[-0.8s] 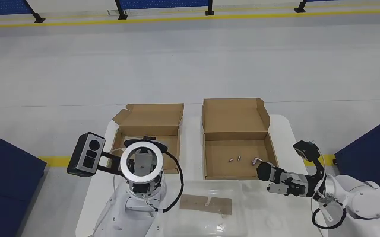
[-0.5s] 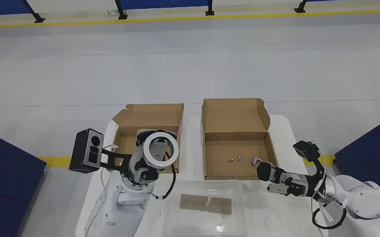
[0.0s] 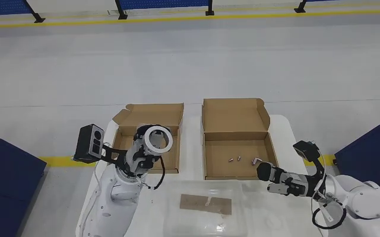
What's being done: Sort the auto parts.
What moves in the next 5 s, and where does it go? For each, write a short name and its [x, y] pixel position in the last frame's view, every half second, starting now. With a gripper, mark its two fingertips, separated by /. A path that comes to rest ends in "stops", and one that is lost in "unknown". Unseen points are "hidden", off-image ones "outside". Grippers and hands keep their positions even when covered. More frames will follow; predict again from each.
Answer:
white ring-shaped part: [158, 140] [178, 129] [173, 128] [168, 126] [164, 127] [159, 130] [156, 139] hidden hidden hidden hidden
robot's left gripper: [161, 129]/[161, 131] [179, 120]/[180, 122] [177, 118]/[177, 119] [166, 120]/[166, 120] [161, 122]/[162, 123] [155, 127]/[156, 128] [150, 138]/[151, 138] [147, 144]/[148, 144] [148, 144]/[149, 144] [148, 148]/[149, 147] [148, 152]/[149, 152]

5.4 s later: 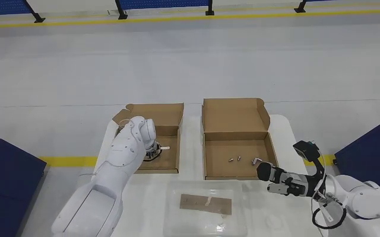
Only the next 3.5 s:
robot's left gripper: [150, 154]/[150, 154] [151, 155]/[152, 155] [152, 156]/[153, 156] [148, 156]/[159, 154] [141, 150]/[169, 145] [154, 145]/[182, 140] [161, 152]/[183, 149] [171, 158]/[183, 160]

